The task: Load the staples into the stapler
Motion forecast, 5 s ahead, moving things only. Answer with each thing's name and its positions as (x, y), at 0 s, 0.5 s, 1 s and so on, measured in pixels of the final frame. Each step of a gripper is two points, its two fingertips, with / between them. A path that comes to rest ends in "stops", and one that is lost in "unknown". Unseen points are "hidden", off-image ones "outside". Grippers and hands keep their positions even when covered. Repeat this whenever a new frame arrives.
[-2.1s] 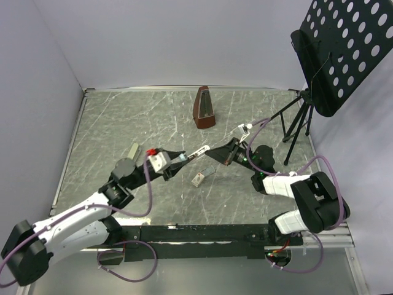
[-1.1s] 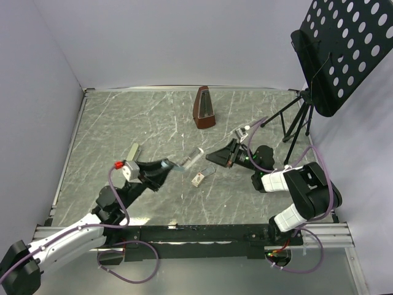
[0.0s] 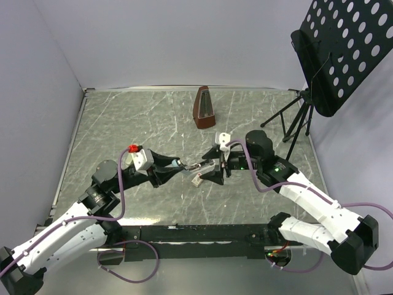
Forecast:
light blue stapler: (193, 168) (193, 172) (193, 177) (184, 174) (171, 169) stops
robot's left gripper: (180, 160)/(182, 167) (182, 167)/(184, 174) (182, 169)/(184, 176) (144, 140)/(164, 158) (92, 144)/(118, 145) (89, 144)/(115, 143) (88, 143)/(114, 142) (90, 143)/(116, 141) (90, 142)/(116, 141) (89, 142)/(115, 140) (87, 142)/(113, 139)
robot's right gripper: (200, 176)/(202, 158) (193, 179)/(192, 167) (190, 178)/(190, 178) (183, 169)/(183, 169) (169, 168)/(169, 168) (167, 163)/(167, 163) (169, 165)/(170, 165) (167, 169)/(178, 162) (185, 155)/(204, 149) (199, 156)/(214, 151) (206, 168)/(212, 166)

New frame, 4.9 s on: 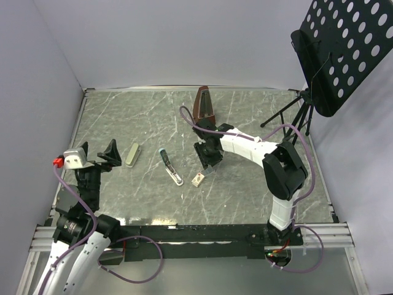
robot's right gripper: (205, 168)/(212, 165) (207, 168)/(211, 166) (207, 171)/(211, 169) (206, 172)/(209, 170) (205, 173)/(208, 171) (204, 174)/(207, 172) (205, 173)/(207, 172) (206, 167)/(208, 166) (217, 185)/(219, 185) stops

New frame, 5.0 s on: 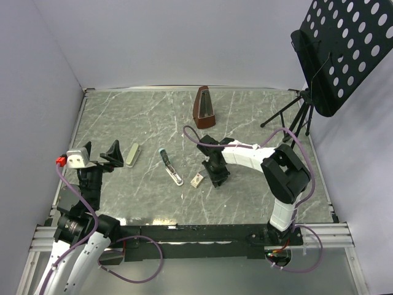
robot's right gripper: (215, 186)/(218, 185) (213, 180)/(214, 179) (186, 162)/(188, 161) (173, 169)/(174, 168) stops

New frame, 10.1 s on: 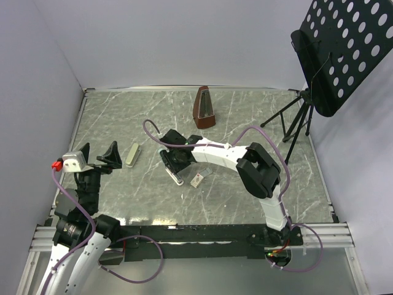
light blue stapler: (171, 167) (173, 169) (174, 170) (174, 170) (173, 171) (177, 171) (175, 172) (171, 175) (171, 177) (171, 180) (175, 180)
robot's left gripper: (89, 143)/(114, 141) (89, 143)/(114, 141) (91, 142)/(116, 140) (98, 141)/(123, 141) (117, 139)/(140, 144) (142, 140)/(157, 155) (156, 149)/(161, 168) (165, 159)/(166, 174) (166, 168)/(166, 174) (167, 170)/(168, 177) (170, 168)/(172, 174)
robot's right gripper: (174, 172)/(180, 168) (177, 174)/(182, 171) (178, 178)/(185, 173) (179, 182)/(183, 178) (180, 181)/(183, 179) (186, 179)/(188, 177) (184, 179)/(186, 176) (182, 182)/(183, 179) (181, 185)/(182, 182) (182, 183)/(185, 178) (188, 172)/(192, 167)

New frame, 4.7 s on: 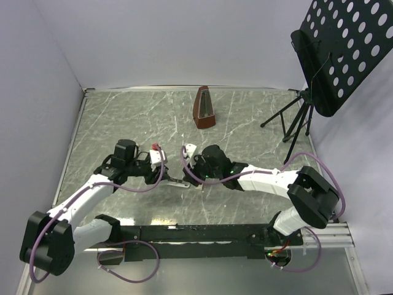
light blue stapler: (171, 181) (177, 179) (179, 177) (179, 175) (179, 175) (179, 175) (180, 175) (180, 175) (180, 175) (173, 171) (150, 162)
robot's left gripper: (168, 171)/(170, 177) (172, 170)/(174, 176) (173, 168)/(176, 174) (177, 166)/(181, 171) (179, 166)/(187, 176) (179, 167)/(185, 174) (184, 166)/(185, 167) (176, 156)/(188, 166) (176, 162)/(187, 172) (175, 166)/(180, 170) (144, 154)/(150, 157)
robot's right gripper: (183, 178)/(187, 171) (189, 172)/(193, 167) (190, 172)/(194, 168) (197, 165)/(202, 162) (203, 168)/(208, 166) (203, 161)/(208, 159) (203, 161)/(208, 158) (203, 161)/(208, 158) stops

